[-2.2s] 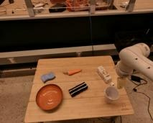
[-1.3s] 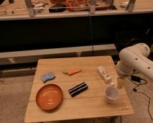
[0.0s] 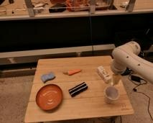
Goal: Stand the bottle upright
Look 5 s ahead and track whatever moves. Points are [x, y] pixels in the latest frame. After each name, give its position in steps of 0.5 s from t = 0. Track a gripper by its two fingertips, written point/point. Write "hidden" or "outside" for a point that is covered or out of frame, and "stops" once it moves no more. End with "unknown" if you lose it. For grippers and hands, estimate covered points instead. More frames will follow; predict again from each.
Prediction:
robot's right gripper: [113, 84]/[108, 68] [111, 82]/[106, 67] [110, 81]/[104, 65] [108, 79]/[102, 64] [107, 78]/[101, 64] [106, 77]/[100, 63] [105, 77]/[99, 63] [104, 76]/[98, 63] [103, 75]/[97, 63] [101, 75]/[97, 62] [100, 75]/[96, 62]

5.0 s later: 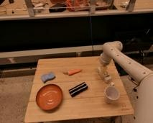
robot's right gripper: [100, 75]/[96, 62] [100, 75]/[96, 62] [100, 75]/[96, 63] [100, 75]/[96, 63] [100, 75]/[96, 63] [100, 75]/[96, 63] [104, 72]/[96, 61] [111, 73]/[98, 65] [112, 75]/[98, 67] [111, 75]/[97, 69] [108, 76]/[95, 74]

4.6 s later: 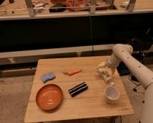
clear plastic bottle with white cap: [105, 75] [105, 75] [105, 75] [105, 75] [104, 75] [103, 75] [101, 75] stops
robot's right gripper: [110, 75]/[97, 70] [109, 76]/[96, 75] [109, 78]/[96, 77] [109, 77]/[96, 78] [110, 78]/[97, 79] [108, 79]/[98, 80] [106, 79]/[97, 80] [105, 79]/[97, 80] [102, 79]/[98, 79] [100, 79]/[100, 79] [100, 79]/[99, 79]

